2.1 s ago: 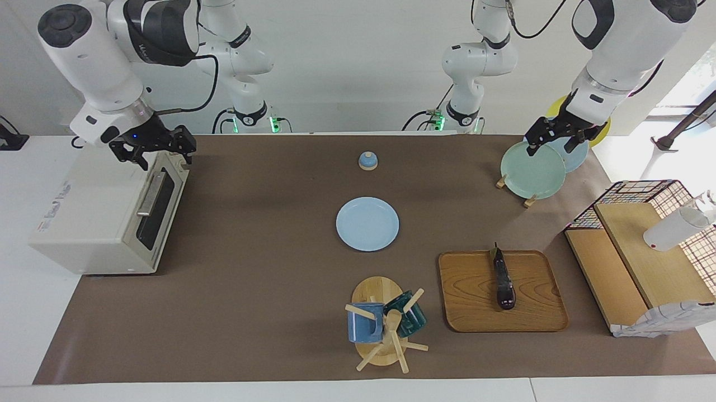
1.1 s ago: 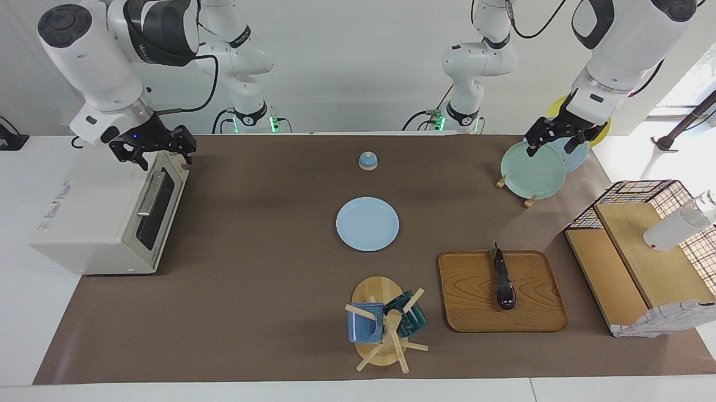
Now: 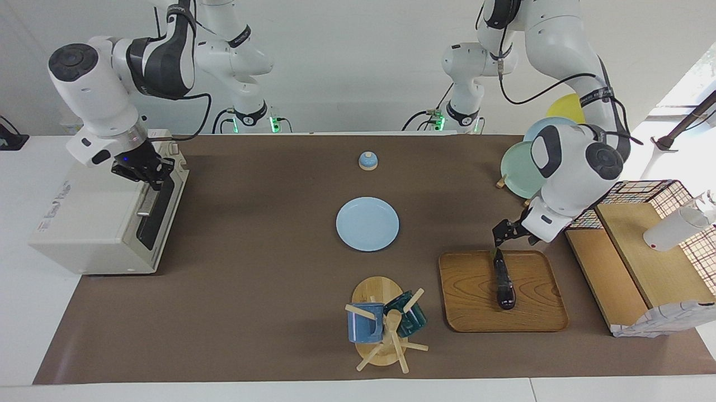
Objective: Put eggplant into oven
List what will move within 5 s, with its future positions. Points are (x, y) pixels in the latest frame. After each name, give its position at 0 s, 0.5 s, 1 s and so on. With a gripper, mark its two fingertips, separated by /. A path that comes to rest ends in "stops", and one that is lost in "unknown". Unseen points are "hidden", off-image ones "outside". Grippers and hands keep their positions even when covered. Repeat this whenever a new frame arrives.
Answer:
dark purple eggplant: (503, 279) (503, 279) (503, 279) (503, 279) (501, 279) (495, 258) (481, 222) (417, 208) (380, 203) (365, 212) (365, 216)
oven door with glass window: (159, 209) (159, 209) (160, 209) (172, 211) (188, 221) (193, 224) stops
robot's left gripper: (496, 248)/(527, 247) (484, 263)/(515, 265) (486, 267)/(518, 270) (491, 270)/(513, 272) (496, 272)/(506, 273) (500, 255)/(510, 256) (465, 207)/(475, 208) (393, 199)/(403, 200) (368, 201)/(378, 202) (359, 208)/(368, 208) (369, 206)/(397, 207)
robot's right gripper: (156, 188)/(156, 188) (150, 192)/(150, 192) (152, 193)/(153, 193) (188, 201)/(188, 201) (217, 216)/(217, 216) (226, 226)/(226, 226) (238, 225)/(238, 225) (237, 227)/(246, 227) (223, 225)/(255, 223) (222, 226)/(255, 221) (229, 219)/(261, 217)

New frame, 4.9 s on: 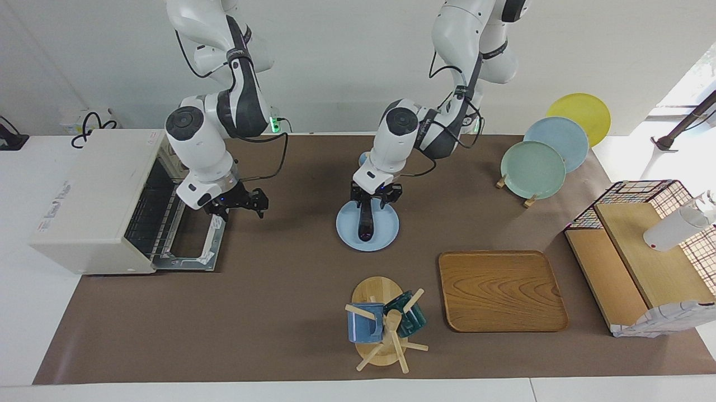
dark purple eggplant: (366, 216) (364, 217) (364, 217) (364, 217) (364, 217) (340, 222) (319, 221) (188, 211) (138, 214) (143, 211) (149, 212)
light blue plate: (367, 223) (367, 223) (367, 223) (367, 223) (368, 223) (352, 226) (325, 226) (200, 208) (155, 211) stops
robot's left gripper: (360, 208)/(382, 209) (442, 197)/(473, 197) (508, 184)/(541, 186) (516, 174)/(550, 175) (523, 158)/(559, 159) (528, 152)/(564, 153) stops
robot's right gripper: (227, 220)/(260, 216) (249, 217)/(281, 213) (348, 203)/(380, 198) (387, 223)/(416, 219) (387, 226)/(400, 224) (382, 220)/(383, 220) (312, 219)/(313, 219) (235, 201)/(236, 201) (182, 200)/(183, 200) (188, 200)/(189, 200) (180, 199)/(193, 197)

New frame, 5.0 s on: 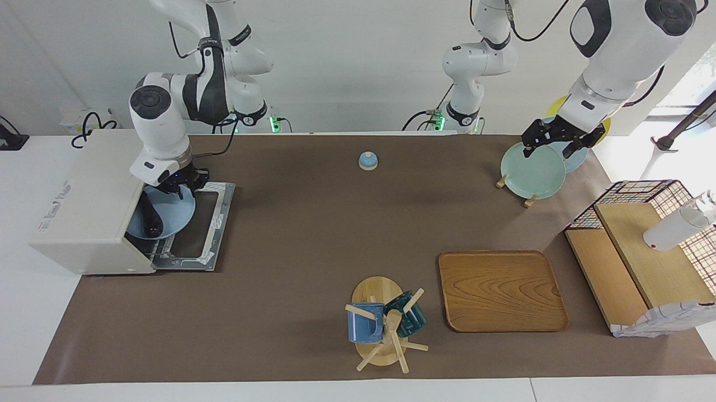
light blue plate: (160, 210) (160, 210) (160, 210) (160, 210) (152, 208) (133, 210) stops
oven door with glass window: (195, 226) (195, 226) (195, 226) (193, 224) (186, 221) (160, 209) stops
robot's right gripper: (180, 198)/(193, 196) (220, 215)/(220, 215) (229, 230)/(229, 230) (227, 227)/(227, 227) (205, 216)/(206, 216) (155, 199)/(155, 199) (157, 176)/(171, 173) (148, 165)/(188, 157) (156, 167)/(196, 159) (155, 166)/(195, 159) (151, 163)/(192, 158)

